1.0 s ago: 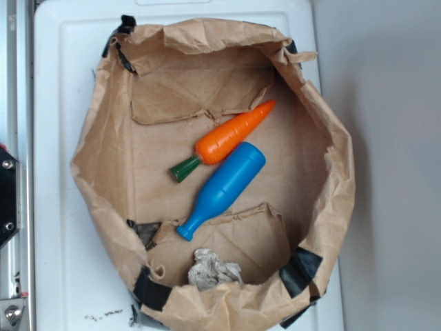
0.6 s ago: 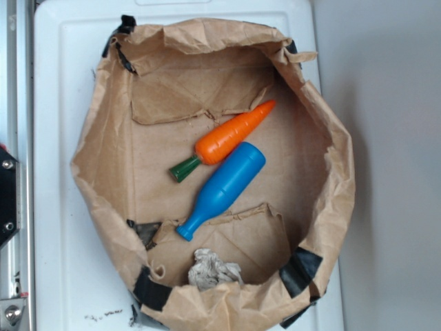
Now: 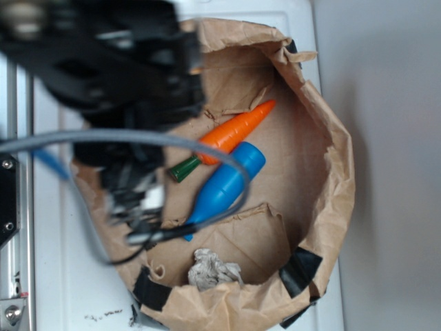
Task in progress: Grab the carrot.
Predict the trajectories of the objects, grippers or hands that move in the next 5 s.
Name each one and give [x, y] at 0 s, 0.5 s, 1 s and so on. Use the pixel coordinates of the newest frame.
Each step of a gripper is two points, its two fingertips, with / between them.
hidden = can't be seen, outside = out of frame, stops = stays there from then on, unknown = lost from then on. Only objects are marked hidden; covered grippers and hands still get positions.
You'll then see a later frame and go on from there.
orange toy carrot: [226, 139] [226, 139] [226, 139] hidden [189, 139] [178, 135] [176, 137] [176, 137] [176, 137] [170, 156] [164, 174]
blue plastic bottle: [225, 188] [225, 188] [225, 188] [192, 193] [172, 196] [222, 181] [252, 172] [252, 172] [252, 172] [247, 171] [243, 171]
black robot gripper: [146, 124]/[143, 199] [229, 110]/[227, 177] [240, 138]/[234, 200] [229, 152]/[223, 213] [210, 153]/[204, 215] [227, 118]/[220, 186] [227, 105]/[218, 176] [198, 108]/[192, 179] [192, 128]/[189, 194] [202, 135]/[199, 200] [212, 143]/[208, 205]

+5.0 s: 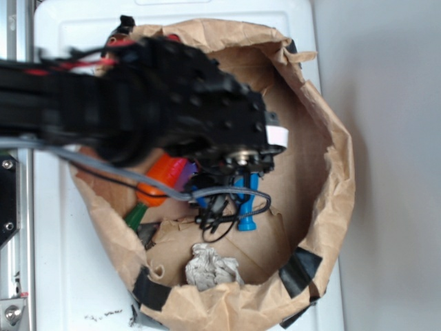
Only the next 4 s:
orange toy carrot: [164, 174] [164, 174] [164, 174] [164, 174] [164, 174] [164, 174] [164, 174] [170, 187] [172, 192]
black robot gripper: [212, 143]/[208, 205] [220, 112]/[212, 181] [217, 103]/[209, 174] [198, 106]/[208, 173] [171, 117]/[206, 178] [172, 131]/[208, 187] [163, 140]/[200, 194] [166, 167]/[193, 206] [170, 175]/[190, 205]

